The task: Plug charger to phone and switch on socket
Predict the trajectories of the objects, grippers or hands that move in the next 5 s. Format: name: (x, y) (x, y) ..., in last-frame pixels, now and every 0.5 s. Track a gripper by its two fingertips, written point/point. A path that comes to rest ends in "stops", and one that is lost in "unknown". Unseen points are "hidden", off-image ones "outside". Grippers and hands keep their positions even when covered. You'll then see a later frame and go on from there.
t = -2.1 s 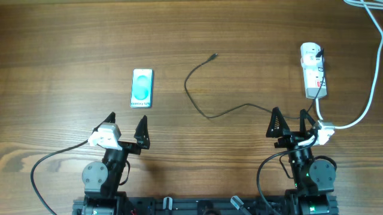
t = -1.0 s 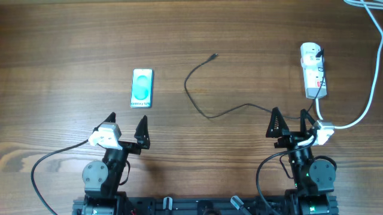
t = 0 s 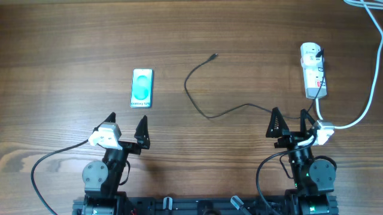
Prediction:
robot's left gripper: (115, 113)/(144, 116) (115, 113)/(144, 116) (115, 113)/(144, 116) (115, 113)/(144, 116) (112, 113)/(142, 115) (112, 114)/(141, 115) (108, 111)/(138, 112) (104, 103)/(136, 103) (114, 84)/(145, 85) (119, 69)/(149, 66) (123, 69)/(152, 67)

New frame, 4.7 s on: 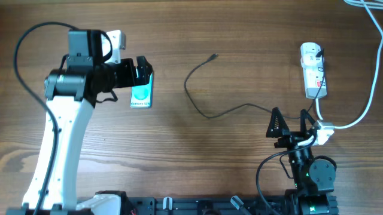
robot's left gripper: (121, 72)/(151, 69) (126, 71)/(154, 68) (133, 84)/(160, 81) (130, 89)/(157, 85) (128, 88)/(153, 84) (130, 91)/(153, 89) (133, 87)/(152, 86) (133, 90)/(152, 89) (132, 94)/(153, 92) (133, 93)/(153, 90) (132, 96)/(150, 93)

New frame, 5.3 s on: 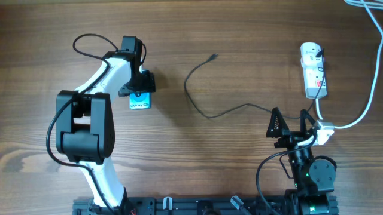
blue-screen smartphone: (139, 90) (138, 87) (136, 80) (139, 73) (150, 79) (152, 82) (157, 80) (162, 74) stops
robot's left gripper: (131, 92)/(151, 89) (133, 89)/(149, 88) (125, 76)/(142, 73) (131, 74)/(145, 63) (147, 88)/(157, 72) (148, 89)/(157, 72) (160, 90)/(165, 70) (163, 83)/(162, 62) stops
robot's right gripper: (275, 108)/(302, 110) (275, 108)/(302, 110) (275, 108)/(302, 110) (277, 108)/(304, 110) (280, 106)/(302, 111) (256, 94)/(277, 97) (241, 81)/(255, 96) (242, 81)/(255, 97) (242, 81)/(255, 97) (243, 85)/(257, 102) (244, 87)/(258, 104)

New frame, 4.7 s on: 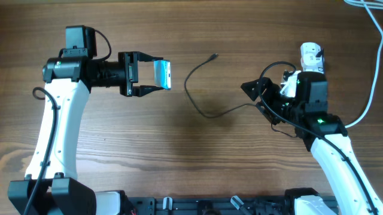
blue-screen smartphone: (162, 75) (161, 75) (155, 82) (148, 90) (151, 95) (155, 97) (155, 96) (155, 96) (171, 84) (191, 70) (190, 62)
robot's left gripper: (162, 84)/(162, 62) (162, 84)/(162, 62) (147, 96)/(149, 76) (148, 101)/(152, 82) (157, 106)/(163, 88) (158, 107)/(164, 88) (158, 107)/(164, 88) (155, 105)/(161, 87) (155, 112)/(165, 80) (167, 77)/(178, 50) (172, 69)/(179, 49)
robot's right gripper: (243, 86)/(257, 104) (243, 89)/(259, 104) (219, 91)/(233, 94) (170, 94)/(186, 94) (163, 97)/(174, 98) (159, 99)/(165, 100) (161, 100)/(163, 100) (159, 99)/(159, 99) (158, 100)/(158, 100) (221, 56)/(222, 56) (190, 62)/(190, 63)

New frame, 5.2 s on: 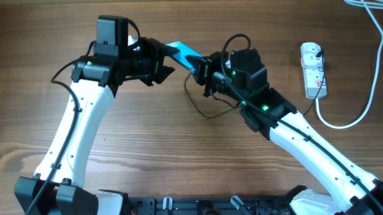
blue-screen smartphone: (186, 58) (178, 62) (178, 62) (176, 62) (170, 70) (161, 84) (143, 75) stops
black charger cable: (247, 104) (247, 104) (247, 104) (247, 104) (247, 104) (247, 104) (247, 104) (247, 104) (257, 111) (264, 120) (265, 123)
robot's left gripper: (174, 67)/(178, 51) (180, 59)/(180, 59) (176, 70)/(181, 54) (174, 62)/(175, 57) (170, 60)/(170, 59) (157, 78)/(158, 77) (140, 68)/(141, 68) stops
robot's right gripper: (186, 58)/(186, 59) (177, 62)/(177, 64) (177, 63)/(177, 64) (176, 64)/(176, 66) (178, 55)/(179, 78) (197, 104)/(226, 104) (187, 48)/(212, 53) (205, 51)/(216, 57) (205, 57)/(206, 57) (211, 87)/(211, 87) (208, 93)/(210, 92)

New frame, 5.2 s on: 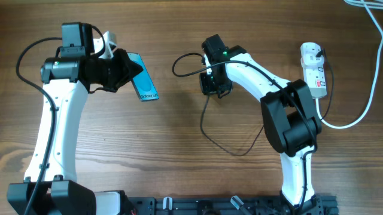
blue-screen smartphone: (142, 76) (146, 69) (152, 57) (151, 51) (145, 48) (145, 48) (145, 48) (145, 48) stops
black charger cable: (264, 123) (258, 121) (247, 118) (241, 115) (238, 112) (238, 112) (238, 112) (238, 112) (237, 111) (237, 111) (240, 110)
robot's left gripper: (140, 70)/(141, 69) (143, 70)/(143, 69) (159, 54)/(159, 54) (150, 36)/(150, 36) (150, 38)/(150, 38) (150, 38)/(150, 38) (149, 38)/(149, 38) (149, 37)/(149, 37) (154, 38)/(154, 38) stops
robot's right gripper: (208, 93)/(210, 92) (189, 94)/(190, 94) (181, 106)/(181, 106) (163, 94)/(163, 94) (162, 93)/(162, 92) (162, 93)/(162, 92) (162, 92)/(162, 92) (162, 92)/(161, 92) (159, 94)/(159, 94) (159, 93)/(159, 92) (161, 90)/(161, 90)

